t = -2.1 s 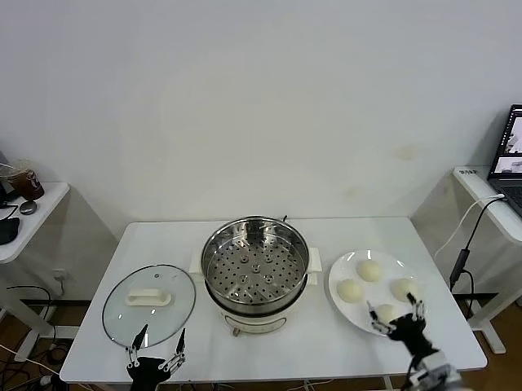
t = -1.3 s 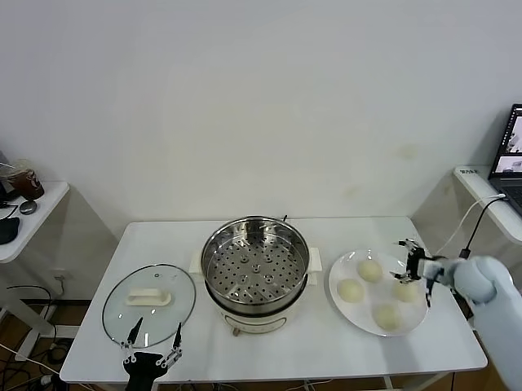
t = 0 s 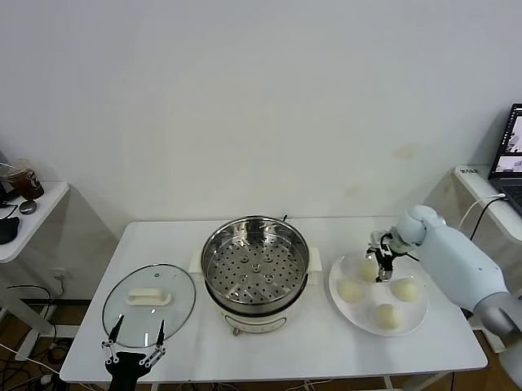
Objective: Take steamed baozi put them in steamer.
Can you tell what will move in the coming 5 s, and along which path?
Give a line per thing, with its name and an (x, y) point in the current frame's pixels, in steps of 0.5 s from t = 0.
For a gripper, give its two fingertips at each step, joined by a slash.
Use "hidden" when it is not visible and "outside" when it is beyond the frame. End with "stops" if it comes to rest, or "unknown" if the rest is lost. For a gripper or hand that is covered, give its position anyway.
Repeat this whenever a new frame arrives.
white steamed bun: (369, 270) (369, 270) (360, 248) (344, 214) (304, 221) (257, 239) (255, 240) stops
robot's left gripper: (123, 316)/(163, 321) (120, 318)/(160, 322) (117, 317)/(157, 322) (115, 312)/(155, 317) (116, 312)/(156, 317) (108, 314)/(149, 318) (104, 315)/(146, 319) (103, 315)/(145, 319) (100, 309)/(142, 314) (94, 304)/(138, 309) (87, 301)/(132, 306)
robot's right gripper: (365, 258)/(372, 282) (367, 263)/(373, 281) (369, 254)/(373, 267) (336, 203)/(343, 218) (259, 211)/(272, 224) (249, 241)/(265, 247) (248, 242)/(265, 246) (239, 235)/(267, 243) (274, 210)/(295, 234) (350, 240)/(363, 269) (360, 261)/(371, 289)

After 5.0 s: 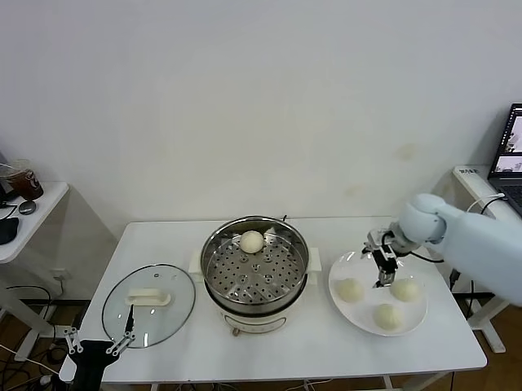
white steamed bun: (350, 291) (350, 291) (350, 288) (351, 284) (359, 246) (298, 218) (243, 244) (226, 261) stops
robot's left gripper: (87, 301)/(132, 306) (84, 303)/(128, 307) (83, 304)/(128, 308) (85, 302)/(130, 306) (92, 291)/(136, 297) (96, 286)/(139, 292) (88, 285)/(132, 289) (86, 285)/(130, 289) (86, 284)/(130, 288) (94, 281)/(137, 286) (98, 283)/(141, 289)
robot's right gripper: (360, 261)/(371, 289) (347, 272)/(358, 299) (346, 280)/(353, 299) (352, 276)/(357, 290) (356, 231)/(360, 246) (290, 212)/(294, 229) (240, 239)/(243, 255) (226, 255)/(228, 271) (233, 239)/(238, 268) (310, 229)/(322, 259) (376, 268)/(388, 299)

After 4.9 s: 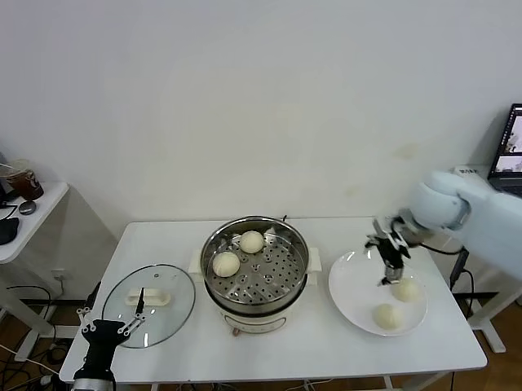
white steamed bun: (387, 316) (387, 316) (389, 310) (390, 303) (391, 296) (348, 239) (273, 252) (255, 285) stops
robot's left gripper: (99, 283)/(141, 289) (91, 288)/(134, 293) (85, 290)/(130, 294) (85, 289)/(129, 293) (88, 284)/(132, 289) (88, 279)/(133, 284) (80, 282)/(126, 286) (78, 284)/(123, 287) (77, 285)/(122, 288) (76, 279)/(121, 283) (83, 277)/(128, 282)
robot's right gripper: (368, 258)/(380, 289) (390, 293)/(402, 323) (387, 302)/(396, 330) (384, 305)/(390, 324) (389, 285)/(393, 300) (339, 219)/(345, 234) (257, 252)/(271, 265) (248, 282)/(264, 288) (245, 281)/(271, 287) (279, 228)/(307, 247) (372, 234)/(386, 262)

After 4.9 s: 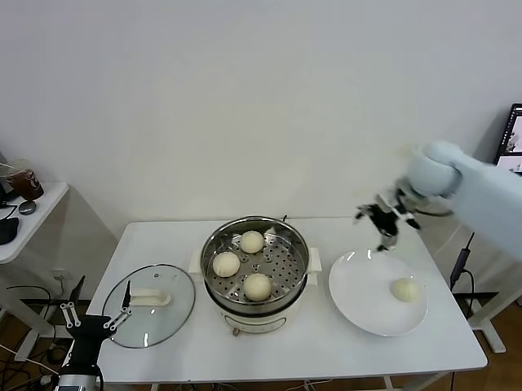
white steamed bun: (405, 289) (405, 289) (405, 289) (395, 281) (370, 261) (346, 240) (303, 230) (274, 244) (279, 260) stops
robot's left gripper: (83, 277)/(127, 282) (79, 280)/(125, 285) (74, 285)/(120, 289) (74, 285)/(120, 289) (76, 283)/(122, 287) (87, 274)/(132, 280) (86, 272)/(131, 278) (77, 273)/(123, 278) stops
robot's right gripper: (359, 227)/(375, 255) (408, 259)/(418, 288) (407, 273)/(417, 300) (403, 281)/(410, 301) (406, 280)/(410, 292) (378, 236)/(381, 248) (303, 223)/(306, 237) (276, 240)/(278, 253) (281, 253)/(283, 266) (281, 239)/(282, 266) (282, 224)/(277, 254)

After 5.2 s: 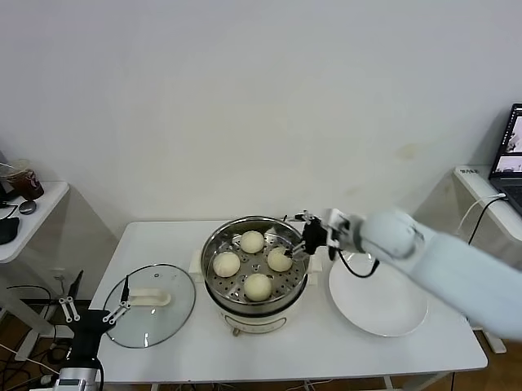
glass lid with white handle: (149, 305) (149, 305) (149, 305) (149, 305) (149, 305) (149, 305) (143, 304) (135, 301) (127, 276) (173, 254) (224, 251)
robot's left gripper: (80, 271)/(125, 276) (91, 271)/(135, 276) (92, 273)/(129, 285) (128, 289)/(138, 309) (143, 283)/(145, 303) (147, 270)/(148, 290) (148, 273)/(148, 284) (138, 271)/(138, 274) (106, 245)/(108, 248) (162, 218)/(163, 221) (227, 211)/(228, 214)
robot's right gripper: (287, 218)/(277, 248) (318, 215)/(293, 240) (410, 254)/(371, 263) (465, 292)/(422, 290) (465, 310)/(422, 307) (458, 314)/(416, 312) (450, 316)/(409, 315) (445, 316)/(405, 315) (430, 313)/(391, 315) (404, 313)/(368, 316) (393, 310)/(358, 314)

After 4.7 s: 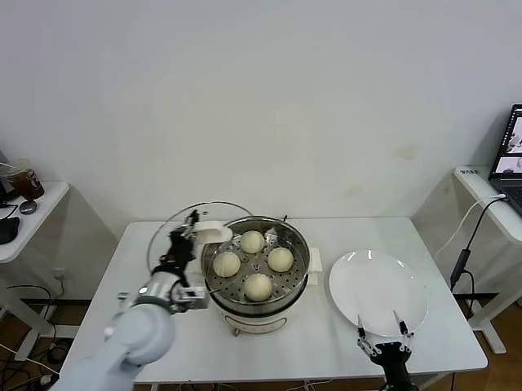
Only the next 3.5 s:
glass lid with white handle: (203, 248) (238, 253) (253, 257) stops
robot's left gripper: (191, 212)/(193, 215) (239, 214)/(240, 217) (252, 222)/(252, 225) (252, 225)/(252, 227) (248, 224)/(249, 232) (238, 235)/(253, 258) (175, 289)/(212, 304) (142, 337)/(180, 341)
robot's right gripper: (399, 311)/(363, 314) (391, 310)/(357, 314) (388, 312)/(354, 316) (385, 312)/(351, 317) (384, 312)/(351, 317) (382, 314)/(348, 319) (375, 317)/(341, 323) (372, 333)/(338, 339)

